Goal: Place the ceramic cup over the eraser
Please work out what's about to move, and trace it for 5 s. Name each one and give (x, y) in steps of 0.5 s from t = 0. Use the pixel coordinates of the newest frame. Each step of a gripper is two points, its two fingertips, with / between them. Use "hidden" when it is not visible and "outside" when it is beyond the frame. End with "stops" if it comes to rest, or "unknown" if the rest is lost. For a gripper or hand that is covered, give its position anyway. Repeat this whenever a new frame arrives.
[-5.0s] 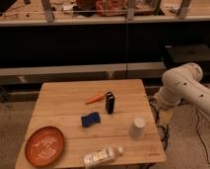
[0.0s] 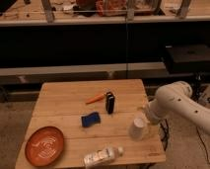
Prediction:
robot's right gripper: (149, 134)/(138, 110) (147, 135)/(136, 111) (145, 135)/(134, 112) (145, 137)/(133, 114) (144, 137)/(132, 115) (143, 137)/(131, 115) (142, 138)/(129, 116) (141, 137)/(129, 116) (141, 138)/(128, 116) (141, 137)/(128, 116) (142, 135)/(124, 118)

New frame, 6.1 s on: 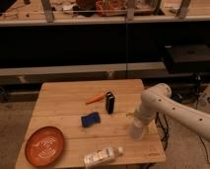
white ceramic cup: (137, 129) (136, 126) (136, 123) (135, 120) (134, 117) (134, 114) (133, 111) (132, 108) (132, 106) (130, 104) (128, 102)
robot's right gripper: (146, 132)/(128, 116) (142, 131)/(130, 122) (137, 127)/(135, 126) (137, 126)/(136, 125) (137, 123)/(136, 122) (136, 115)/(134, 114) (136, 108)/(134, 107) (133, 105)/(132, 104) (131, 102)/(130, 101) (127, 97)/(126, 96) (123, 92)/(121, 91)

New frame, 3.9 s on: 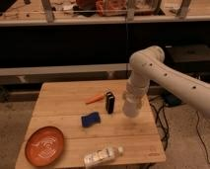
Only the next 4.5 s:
white ceramic cup: (132, 106) (130, 104) (128, 102) (126, 101) (124, 99) (123, 97) (121, 95) (119, 94) (117, 92) (116, 91)
robot's right gripper: (131, 102)/(130, 101) (128, 97)/(126, 96) (124, 92)/(122, 92) (120, 89)/(118, 88) (118, 89)/(116, 88) (117, 89)/(115, 89) (116, 89)/(114, 89) (115, 89)/(113, 89) (114, 89)/(112, 88) (115, 84)/(113, 83)

